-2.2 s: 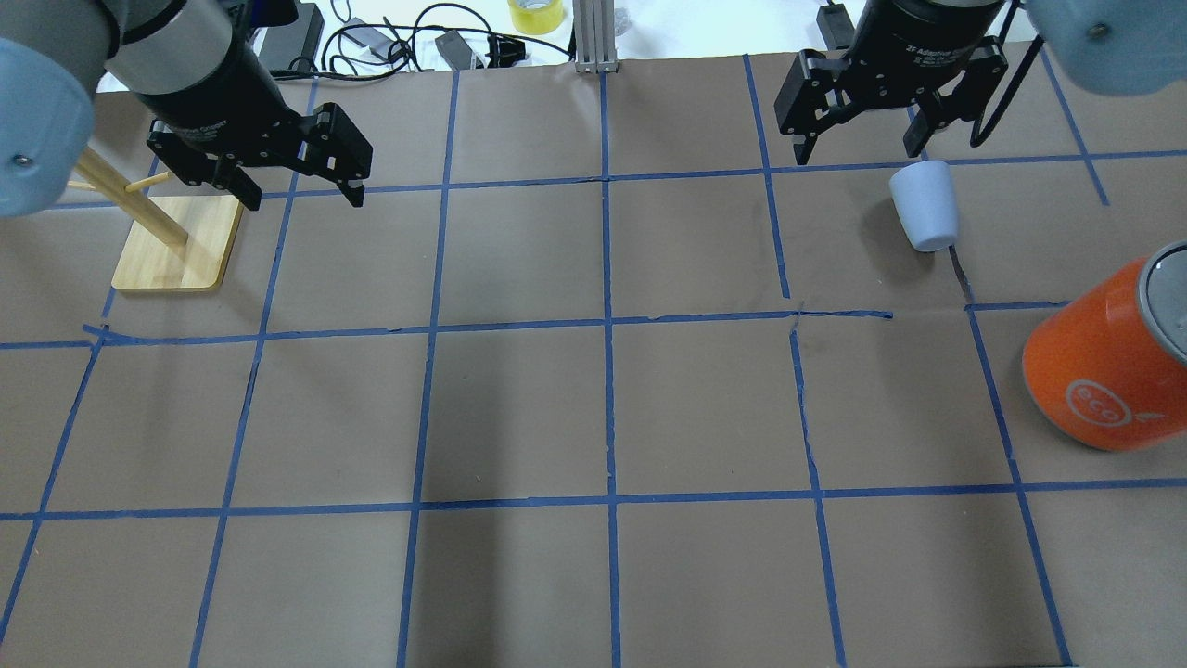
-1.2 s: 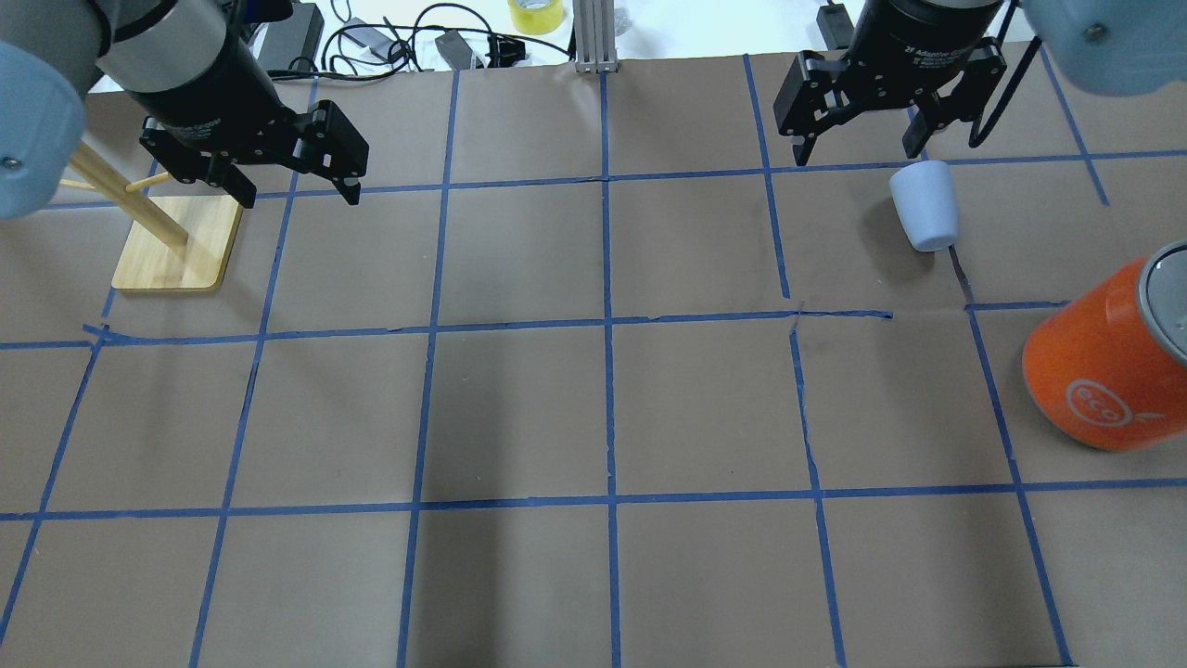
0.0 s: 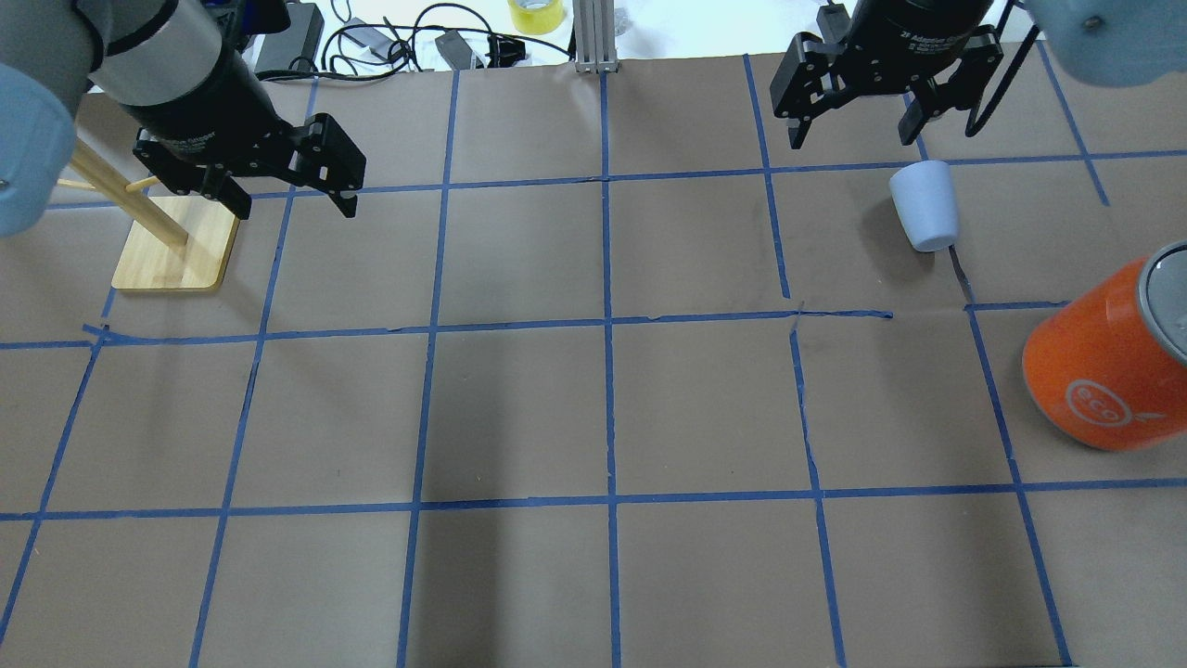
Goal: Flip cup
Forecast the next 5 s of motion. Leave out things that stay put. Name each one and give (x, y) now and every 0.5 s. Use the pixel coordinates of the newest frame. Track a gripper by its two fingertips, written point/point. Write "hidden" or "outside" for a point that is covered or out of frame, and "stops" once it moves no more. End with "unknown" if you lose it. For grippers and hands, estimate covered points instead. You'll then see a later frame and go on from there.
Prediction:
light blue cup: (924, 204) (924, 204) (924, 204) (924, 204) (924, 204) (926, 206) (929, 206) (907, 197) (826, 203) (717, 217) (607, 232)
robot's right gripper: (799, 140)/(900, 136) (839, 127)/(931, 127) (914, 146)/(989, 138) (926, 175)/(990, 166) (913, 186)/(975, 179) (902, 196)/(961, 190) (899, 203)/(954, 199) (886, 195)/(937, 188) (789, 187)/(835, 168) (659, 219)/(691, 181) (596, 263)/(599, 214)

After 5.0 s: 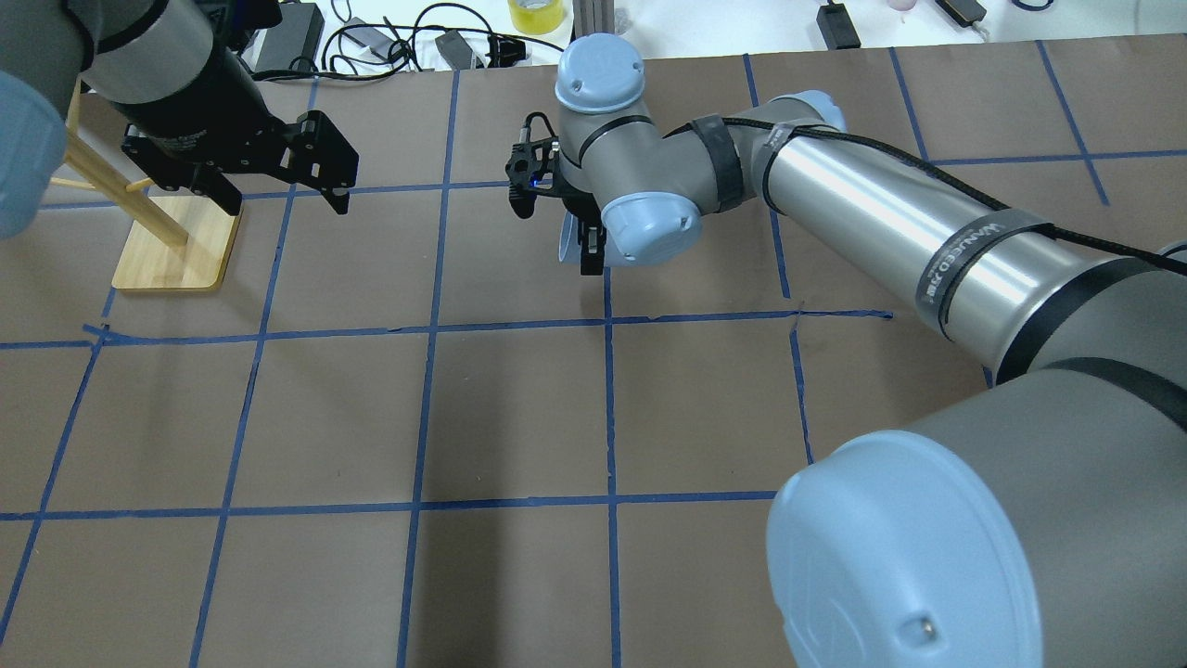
light blue cup: (597, 234) (588, 252) (580, 271) (572, 284) stops
robot's left gripper: (243, 208)/(341, 205) (243, 208)/(341, 205) (243, 208)/(341, 205) (244, 208)/(342, 205) (244, 208)/(342, 206) (244, 208)/(341, 204) (283, 212)/(373, 206) (370, 227)/(442, 215) (456, 234)/(509, 211) (499, 252)/(543, 226) (520, 269)/(558, 242)
robot's right gripper: (594, 267)/(594, 218) (581, 302)/(573, 254) (571, 309)/(563, 262) (569, 313)/(560, 264) (562, 309)/(552, 252) (568, 269)/(563, 204) (651, 221)/(662, 149) (777, 191)/(823, 123) (795, 175)/(880, 134) (776, 163)/(879, 157) (782, 159)/(887, 159)

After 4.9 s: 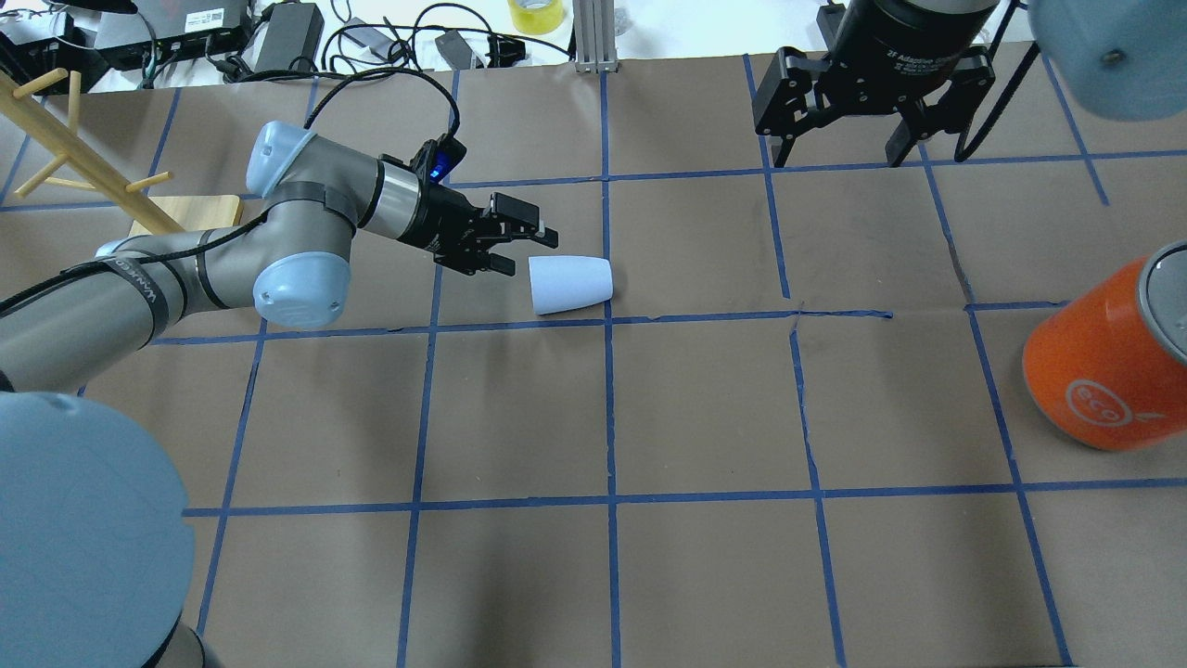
light blue cup: (569, 284) (569, 284) (570, 283) (570, 270) (547, 231) (470, 215) (399, 211) (334, 206) stops
robot's left gripper: (517, 267)/(556, 240) (535, 281)/(569, 252) (553, 277)/(576, 251) (566, 256)/(569, 251) (550, 206)/(552, 204) (489, 188)/(492, 186) (381, 190)/(385, 190) (348, 193)/(352, 193) (355, 206)/(360, 207) (318, 197)/(360, 201) (303, 167)/(382, 179)
robot's right gripper: (781, 159)/(886, 159) (788, 170)/(894, 172) (801, 167)/(908, 167) (812, 166)/(921, 163) (811, 171)/(920, 168) stops

